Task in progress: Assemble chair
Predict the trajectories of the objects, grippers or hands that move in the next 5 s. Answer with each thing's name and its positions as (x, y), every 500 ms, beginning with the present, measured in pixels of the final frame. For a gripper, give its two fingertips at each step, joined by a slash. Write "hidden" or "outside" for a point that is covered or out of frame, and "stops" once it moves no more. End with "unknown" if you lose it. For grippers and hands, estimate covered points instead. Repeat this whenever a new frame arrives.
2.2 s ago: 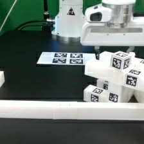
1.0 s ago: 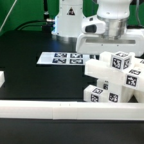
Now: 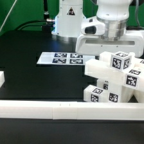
white tagged cube nut: hidden hidden (117, 44) (127, 35) (134, 41) (136, 45) (135, 46) (135, 46) (132, 48) (131, 49) (131, 50)
gripper: (102, 67)/(111, 67) (102, 64)/(111, 64) (108, 45)/(118, 45) (126, 38)/(137, 37) (129, 43)/(141, 42) (129, 47)/(141, 46) (128, 48)/(139, 47) (128, 48)/(140, 47) (124, 50)/(135, 49) (123, 51)/(135, 50) (123, 51)/(135, 50)

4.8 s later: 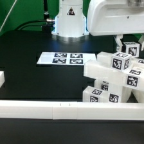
white tagged cube nut: (131, 50) (131, 50) (132, 49) (132, 50) (133, 50) (133, 50) (133, 50) (133, 50) (135, 50) (134, 51) (133, 51)
white chair assembly: (119, 79) (119, 79) (118, 78) (117, 77) stops
gripper: (123, 51)/(135, 50) (123, 51)/(135, 50) (124, 51)/(136, 51) (127, 49)/(138, 52) (128, 49)/(140, 53) (121, 48)/outside (119, 50)/outside (121, 53)/outside (128, 53)/(139, 52) (127, 53)/(139, 53) (127, 53)/(139, 54)

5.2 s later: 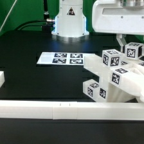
white tagged cube nut: (134, 51) (133, 51) (134, 51) (134, 51) (135, 51) (137, 52) (137, 52) (136, 52) (135, 52) (135, 52) (136, 52)
white chair assembly: (117, 77) (119, 77) (120, 76) stops
gripper: (128, 53)/(139, 54) (131, 53)/(138, 55) (128, 52)/(143, 56) (124, 53)/outside (125, 51)/outside (121, 52)/outside (130, 52)/(143, 51) (130, 52)/(143, 52) (131, 52)/(142, 52) (131, 52)/(143, 52) (125, 52)/outside

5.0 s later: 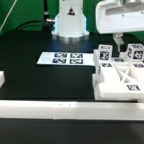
white tagged cube nut: (136, 52) (136, 52) (136, 52) (132, 53) (131, 52) (131, 53) (135, 53) stops
white chair assembly: (120, 76) (120, 76) (120, 76) (117, 75) (115, 75) (114, 76) (120, 77) (120, 77) stops
gripper: (125, 52)/outside (123, 52)/outside (129, 50)/outside (115, 53)/(142, 51) (124, 54)/(137, 53) (124, 55)/(137, 54) (128, 54)/(141, 54) (129, 54)/(141, 54) (127, 55)/(142, 54) (121, 54)/outside (115, 51)/outside

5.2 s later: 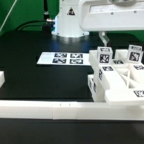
white tagged cube nut: (135, 54) (132, 54) (130, 54) (127, 54) (127, 54) (127, 54) (125, 53) (111, 50) (103, 49) stops
white chair assembly: (119, 78) (117, 78) (114, 77) (111, 76) (111, 76) (111, 76) (109, 76) (104, 74) (101, 74) stops
gripper: (112, 50)/(142, 50) (110, 50)/(141, 49) (107, 52)/(137, 48) (101, 50)/(130, 44) (87, 51)/(117, 46) (85, 54)/(115, 48) (67, 61)/(97, 56) (54, 65)/(84, 59) (42, 65)/(72, 60) (52, 39)/(81, 33) (56, 39)/(85, 34)

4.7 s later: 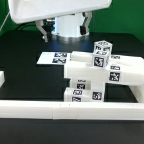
white tagged cube nut: (103, 49) (103, 49) (103, 49) (103, 49) (103, 49) (101, 49) stops
white chair assembly: (101, 74) (101, 74) (101, 74) (101, 74) (101, 74) (101, 74) (100, 75) (100, 75) (99, 75) stops
gripper: (51, 40)/(80, 34) (71, 38)/(97, 34) (77, 40)/(103, 36) (92, 42)/(116, 39) (89, 48)/(113, 44) (93, 51)/(104, 49) (93, 51)/(104, 50) (95, 50)/(107, 51) (96, 50)/(107, 51) (89, 50)/(116, 50) (89, 51)/(114, 49)

